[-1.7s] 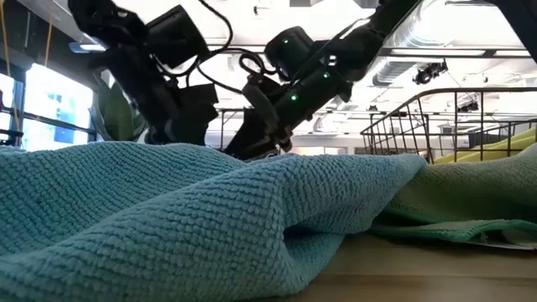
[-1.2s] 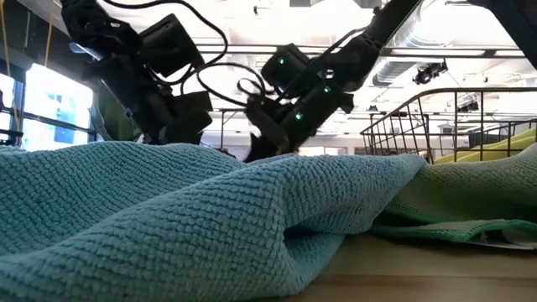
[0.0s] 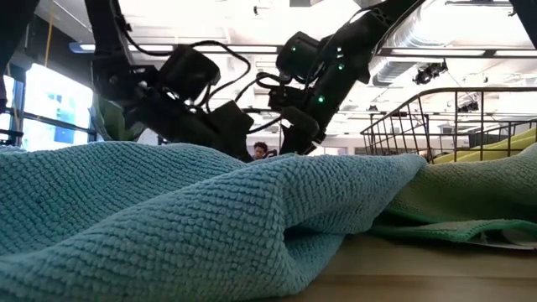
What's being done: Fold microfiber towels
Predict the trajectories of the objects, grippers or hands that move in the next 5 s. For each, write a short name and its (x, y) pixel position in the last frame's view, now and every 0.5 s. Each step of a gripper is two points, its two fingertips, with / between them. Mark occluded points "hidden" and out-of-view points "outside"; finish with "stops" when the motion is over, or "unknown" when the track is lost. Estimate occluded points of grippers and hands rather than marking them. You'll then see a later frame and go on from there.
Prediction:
robot's left gripper: (257, 182)/(264, 179) (253, 194)/(260, 191) (253, 195)/(260, 191) (259, 151)/(265, 146) (259, 152)/(266, 141) (253, 151)/(258, 148) (259, 162)/(265, 160) (247, 191)/(254, 191) (195, 184)/(205, 184) (243, 147)/(246, 148) (244, 190)/(245, 192)
robot's right gripper: (276, 169)/(280, 169) (296, 189)/(296, 186) (322, 161)/(325, 161) (300, 140)/(308, 142) (294, 147)/(309, 156) (293, 127)/(309, 138) (294, 99)/(309, 107) (292, 93)/(307, 102) (296, 95)/(310, 102) stops

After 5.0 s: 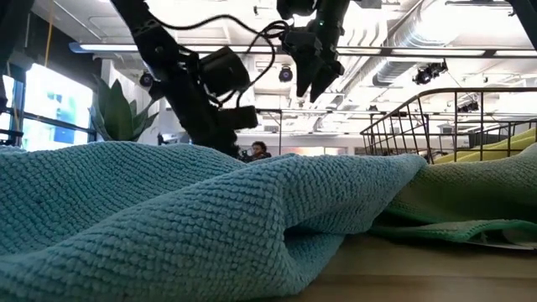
folded green microfiber towel: hidden hidden hidden hidden hidden hidden hidden hidden (294, 134) (336, 123) (379, 112)
robot's left gripper: (244, 190)/(245, 192) (223, 191)/(234, 190) (206, 158)/(213, 160) (197, 183)/(205, 185) (199, 185)/(207, 186) (201, 184)/(209, 185) (203, 183)/(211, 184) (216, 121)/(224, 116) (204, 63)/(210, 55) stops
robot's right gripper: (299, 96)/(311, 102) (294, 95)/(308, 102) (276, 126)/(293, 140) (268, 147)/(287, 163) (249, 170)/(272, 188) (238, 177)/(259, 196) (251, 191)/(255, 194) (250, 169)/(250, 169) (292, 103)/(292, 103) (353, 77)/(353, 77) (385, 62)/(385, 62)

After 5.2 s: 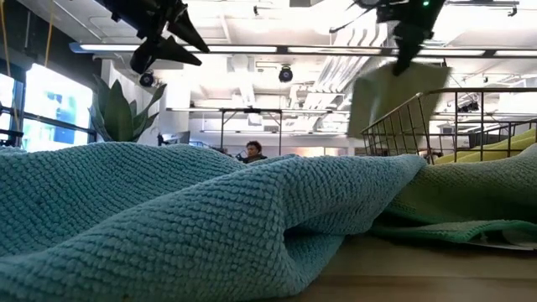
blue microfiber towel: (180, 218) (180, 218) (180, 218) (180, 218) (180, 218) (180, 218) (180, 218) (180, 218) (180, 218) (192, 207) (248, 158)
folded green microfiber towel: (396, 107) (445, 98) (467, 117) (479, 136) (485, 135) stops
robot's left gripper: (202, 62)/(209, 51) (203, 65)/(211, 55) (215, 80)/(223, 69) (222, 80)/(230, 69) (224, 77)/(232, 66) (237, 21)/outside (243, 83)/(240, 58) (296, 153)/(290, 150) (288, 178)/(279, 177) (278, 181)/(278, 181) (322, 48)/(322, 48)
robot's right gripper: (395, 75)/(395, 75) (443, 64)/(443, 64) (472, 93)/(472, 93) (483, 116)/(481, 120) (453, 55)/(443, 68) (419, 64)/(414, 69) (388, 45)/(384, 53) (383, 42)/(381, 51) (384, 43)/(380, 51) (382, 45)/(377, 51) (372, 45)/(368, 50)

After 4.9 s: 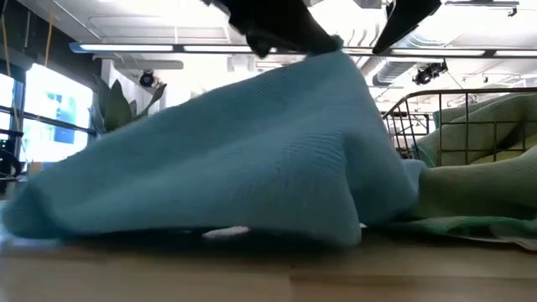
blue microfiber towel: (241, 164) (279, 133) (243, 124) (237, 127) (216, 129) (229, 129) (234, 123) (259, 132) (291, 153) (294, 156) (295, 155)
robot's left gripper: (333, 60)/(333, 60) (293, 9)/(293, 9) (267, 6)/(267, 6) (249, 10)/(249, 10) (241, 7)/(241, 7) (241, 3)/(241, 3) outside (253, 29)/(254, 26) (295, 76)/(301, 71) (334, 54)/(342, 41) (344, 80)/(348, 63)
robot's right gripper: (377, 49)/(374, 53) outside/(314, 10) (282, 7)/(276, 19) (275, 60)/(271, 69) (272, 70)/(269, 79) (268, 95)/(267, 101) (281, 104)/(281, 104) (326, 66)/(326, 66) (363, 69)/(363, 69) (355, 68)/(355, 68) (360, 66)/(360, 66)

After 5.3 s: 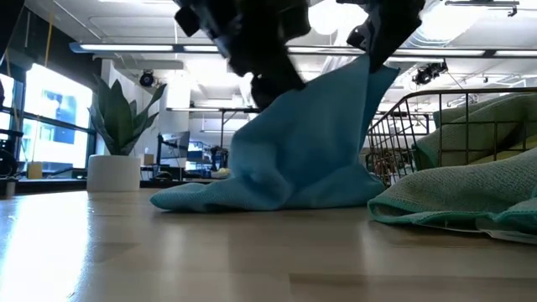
blue microfiber towel: (297, 154) (284, 151) (289, 172) (291, 172) (291, 169) (290, 165) (289, 162) (276, 159) (269, 160) (272, 166) (273, 169)
robot's left gripper: (307, 111)/(303, 94) (252, 121)/(245, 97) (306, 110)/(315, 102) (339, 70)/(350, 61) (362, 50)/(366, 30) (342, 80)/(341, 60) (304, 116)/(296, 94) (255, 126)/(236, 96) (265, 140)/(258, 120) (249, 153)/(243, 143) (225, 189)/(218, 187)
robot's right gripper: (370, 72)/(370, 72) (371, 78)/(371, 78) (363, 76)/(363, 76) (371, 69)/(371, 69) (357, 62)/(357, 62) (350, 62)/(350, 62) (351, 64)/(351, 64) (353, 69)/(353, 69) stops

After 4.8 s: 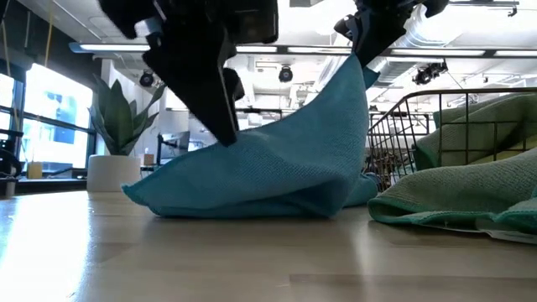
blue microfiber towel: (274, 169) (272, 169) (269, 162) (259, 136) (245, 121) (237, 131) (233, 141) (232, 155) (232, 168) (230, 177) (236, 181)
robot's left gripper: (241, 158)/(236, 152) (208, 200)/(202, 200) (195, 186)/(195, 186) (211, 55)/(211, 55) (204, 41)/(204, 41) (190, 62)/(190, 62) (190, 82)/(190, 82) (143, 143)/(143, 143) (162, 146)/(162, 146) (166, 155)/(166, 155) (170, 174)/(170, 174)
robot's right gripper: (353, 72)/(353, 72) (351, 71)/(351, 71) (350, 70)/(350, 70) (327, 35)/(327, 35) (310, 31)/(310, 31) (292, 71)/(292, 71) (300, 88)/(300, 88) (321, 117)/(321, 117) (321, 134)/(321, 134) (311, 159)/(311, 159) (311, 159)/(311, 159)

